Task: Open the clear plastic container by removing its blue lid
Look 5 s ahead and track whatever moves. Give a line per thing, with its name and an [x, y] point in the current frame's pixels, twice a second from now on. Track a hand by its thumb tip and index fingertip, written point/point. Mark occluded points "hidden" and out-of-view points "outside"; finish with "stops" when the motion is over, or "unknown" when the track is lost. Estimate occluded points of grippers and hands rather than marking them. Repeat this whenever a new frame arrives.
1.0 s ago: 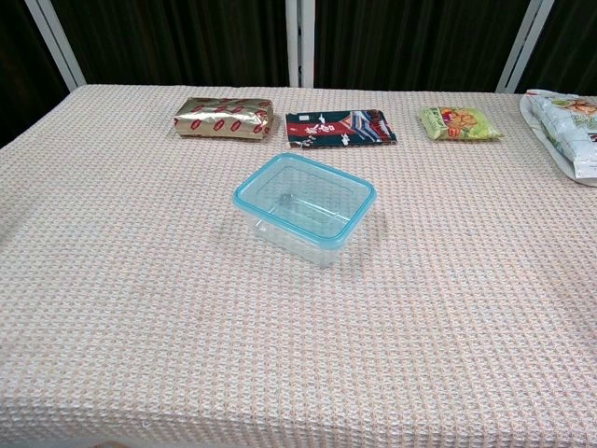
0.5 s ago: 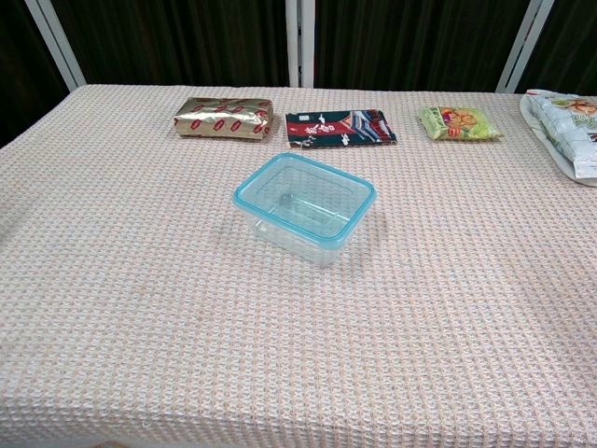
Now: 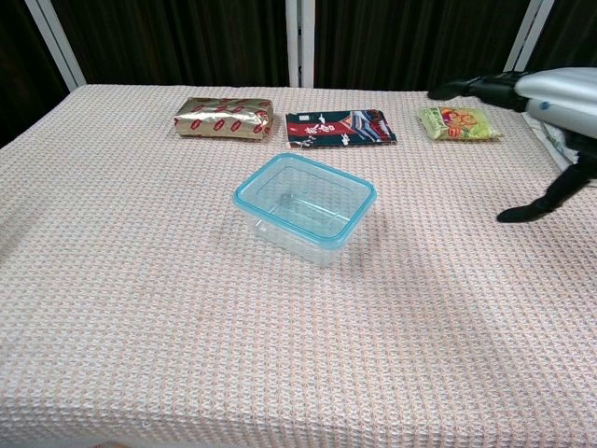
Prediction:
blue lid: [304, 199] [298, 197] [270, 189] [258, 181] [258, 181] [261, 181] [267, 181] [273, 182] stops
clear plastic container: [303, 212] [297, 210] [270, 201] [259, 194] [259, 194] [261, 194] [267, 194] [272, 196] stops
left robot hand: outside outside outside [34, 195]/[96, 82] [170, 215]/[234, 123] [214, 216]/[273, 137] [225, 218]/[277, 148] [234, 221]/[283, 153] [237, 224]/[288, 155] stops
right robot hand: [498, 218]/[429, 95] [403, 227]/[338, 128] [336, 197]/[282, 108] [342, 172]/[290, 81] [430, 151]/[375, 25] [434, 170]/[378, 40] [402, 202]/[344, 76] [349, 228]/[292, 101] [310, 235]/[255, 109] [302, 230]/[248, 104] [300, 222]/[249, 92]

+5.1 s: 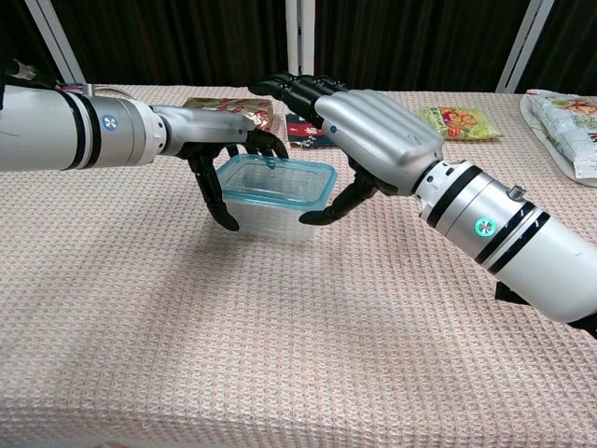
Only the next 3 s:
blue lid: [275, 181] [277, 179] [278, 175] [277, 171] [277, 165] [301, 126] [375, 69]
left robot hand: [238, 229]/[287, 161] [240, 231]/[290, 161] [240, 231]/[292, 157] [240, 229]/[293, 148] [234, 221]/[288, 134] [165, 188]/[208, 95] [59, 151]/[85, 45]
right robot hand: [299, 219]/[249, 89] [303, 211]/[252, 78] [299, 198]/[255, 97] [292, 181]/[262, 144] [291, 178]/[287, 169] [316, 125]/[316, 108] [390, 63]/[397, 23]

